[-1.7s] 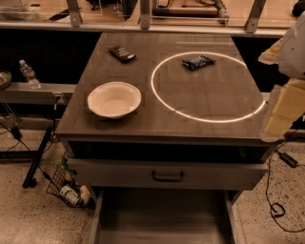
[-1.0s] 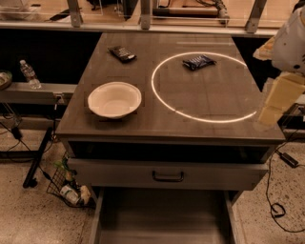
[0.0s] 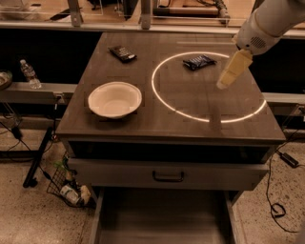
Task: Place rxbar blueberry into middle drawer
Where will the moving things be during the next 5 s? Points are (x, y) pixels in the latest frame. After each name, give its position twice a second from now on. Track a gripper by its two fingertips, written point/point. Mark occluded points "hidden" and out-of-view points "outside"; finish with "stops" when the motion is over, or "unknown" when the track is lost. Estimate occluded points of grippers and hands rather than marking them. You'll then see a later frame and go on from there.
dark blue rxbar blueberry: (199, 62) (199, 62) (199, 62) (199, 62) (199, 62) (195, 64) (193, 64) (195, 63) (208, 69) (216, 76) (216, 76)
robot gripper with yellow fingers: (220, 86)/(233, 40) (203, 76)/(224, 40) (195, 71)/(219, 42) (191, 70)/(216, 46) (189, 70)/(213, 49) (190, 70)/(203, 54) (191, 69)/(198, 55) (197, 67)/(197, 51) (213, 66)/(212, 55) (226, 69)/(226, 65) (234, 80)/(234, 75)

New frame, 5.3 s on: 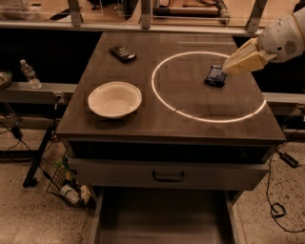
dark blue rxbar blueberry: (216, 76) (216, 76) (216, 76) (216, 76) (216, 76) (216, 75) (216, 73) (218, 72) (223, 67) (223, 71) (228, 75)
robot gripper with yellow fingers: (224, 71)/(224, 67) (216, 73)/(216, 50) (215, 80)/(220, 40) (215, 84)/(223, 45) (216, 86)/(227, 49) (215, 84)/(224, 57) (215, 77)/(219, 64) (218, 72)/(219, 64) (225, 56)/(224, 51) (230, 55)/(230, 51) (232, 55)/(231, 51)

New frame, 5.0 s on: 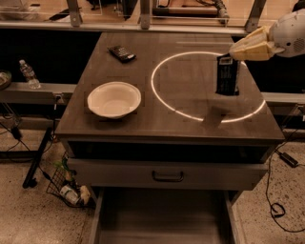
dark blue rxbar blueberry: (228, 75) (229, 77) (244, 100) (262, 128) (270, 155) (264, 160) (254, 179) (238, 205) (222, 232) (217, 233) (210, 230)
robot gripper with yellow fingers: (232, 55)/(231, 51) (238, 59)/(237, 55) (255, 79)/(254, 73) (270, 107)/(270, 100) (281, 136)/(280, 130) (275, 140)/(275, 135) (263, 164)/(263, 158) (245, 193)/(245, 188) (228, 222)/(227, 217) (222, 224)/(221, 220) (213, 219)/(213, 215)

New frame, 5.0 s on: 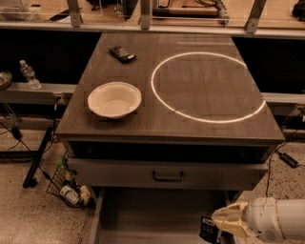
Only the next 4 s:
dark blue rxbar blueberry: (210, 230) (206, 224) (203, 224) (199, 227) (196, 231) (196, 232) (201, 226) (203, 228) (203, 228)
robot gripper with yellow fingers: (213, 219)/(213, 215) (207, 216)/(207, 212) (203, 218)/(203, 214) (199, 221)/(199, 218) (197, 224)/(196, 220) (193, 225)/(197, 219) (191, 235)/(205, 212) (199, 242)/(221, 208) (210, 242)/(235, 205)

